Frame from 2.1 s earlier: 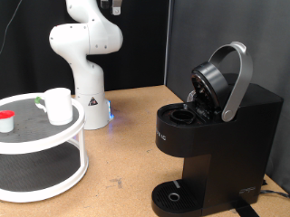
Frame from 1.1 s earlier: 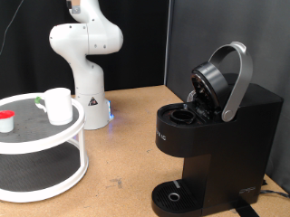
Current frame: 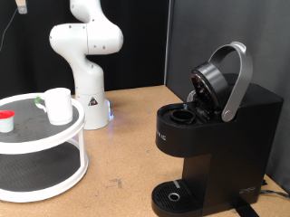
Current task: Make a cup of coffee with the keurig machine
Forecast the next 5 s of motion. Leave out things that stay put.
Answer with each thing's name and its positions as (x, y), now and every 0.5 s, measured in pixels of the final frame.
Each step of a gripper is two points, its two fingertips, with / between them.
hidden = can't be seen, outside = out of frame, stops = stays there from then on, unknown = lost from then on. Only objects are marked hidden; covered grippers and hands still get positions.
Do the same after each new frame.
white robot gripper: (23, 13)/(24, 8) (21, 24)/(22, 18) (15, 46)/(17, 38) (9, 68)/(11, 58) (4, 86)/(6, 74) (1, 101)/(2, 88) (0, 111)/(2, 97) (0, 117)/(4, 102) (3, 123)/(8, 109) (3, 123)/(7, 113) (3, 122)/(7, 114)

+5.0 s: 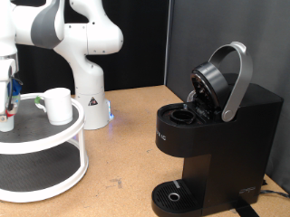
white coffee pod with red top: (6, 120) (10, 109) (28, 98) (53, 90) (80, 81) (107, 70) (125, 68) (146, 55) (164, 47) (168, 59) (169, 75)
white robot gripper: (3, 122)/(7, 114) (7, 109)/(11, 102) (24, 98)/(29, 90) (48, 90)/(54, 81) (73, 81)/(80, 72) (99, 71)/(105, 61) (118, 69)/(122, 59) (141, 55)/(142, 45) (162, 47)/(159, 38) (168, 59)/(163, 51) (171, 76)/(165, 67)

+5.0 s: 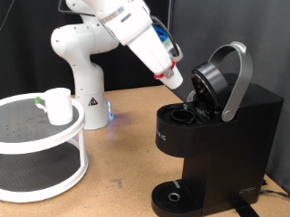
white coffee pod with red top: (169, 75) (173, 87) (173, 98) (177, 108) (179, 110) (182, 114) stops
white robot gripper: (171, 76)/(165, 67) (175, 88)/(169, 78) (176, 99)/(169, 90) (179, 110)/(173, 100) (183, 113)/(176, 102) (186, 118)/(178, 107) (185, 114)/(178, 103) (182, 105)/(175, 93) (179, 95)/(172, 83) (190, 77)/(179, 66) (200, 59)/(187, 50)

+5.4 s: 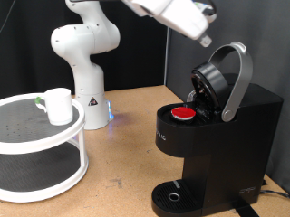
black coffee machine lid with silver handle: (220, 81) (220, 81) (220, 81) (220, 81) (220, 81) (220, 81) (220, 81) (220, 81) (213, 82) (208, 85) (203, 87)
white robot gripper: (209, 45)/(193, 37) (228, 37)/(203, 31) (250, 24)/(222, 19) (266, 26)/(238, 21) (272, 42)/(246, 35) (263, 50)/(250, 45) (256, 50)/(252, 48) (251, 52)/(248, 50) (230, 47)/(227, 45) (219, 52)/(215, 50) (208, 57)/(204, 55)

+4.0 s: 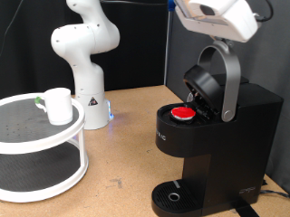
black coffee machine lid with silver handle: (213, 82) (208, 85) (203, 87) (201, 89) (200, 90) (198, 92) (196, 96) (193, 104) stops
white robot gripper: (230, 47)/(227, 45) (219, 52)/(215, 50) (208, 57)/(204, 55) (204, 58)/(200, 56) (200, 59)/(196, 57) (195, 61)/(192, 59) (188, 70)/(184, 68) (176, 86)/(172, 83) (176, 93)/(172, 91) (177, 97)/(174, 94) (186, 93)/(182, 91)

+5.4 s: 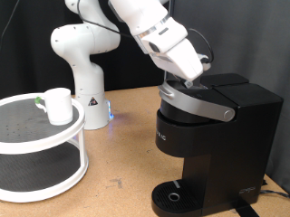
white robot gripper: (190, 87)/(186, 85) (185, 78)/(181, 76) (178, 77)/(174, 75) (171, 77)/(168, 75) (170, 80)/(167, 78) (170, 83)/(166, 81) (166, 92)/(163, 90) (165, 96)/(162, 94) (167, 94)/(164, 91) (173, 82)/(170, 79) (167, 72)/(165, 69)

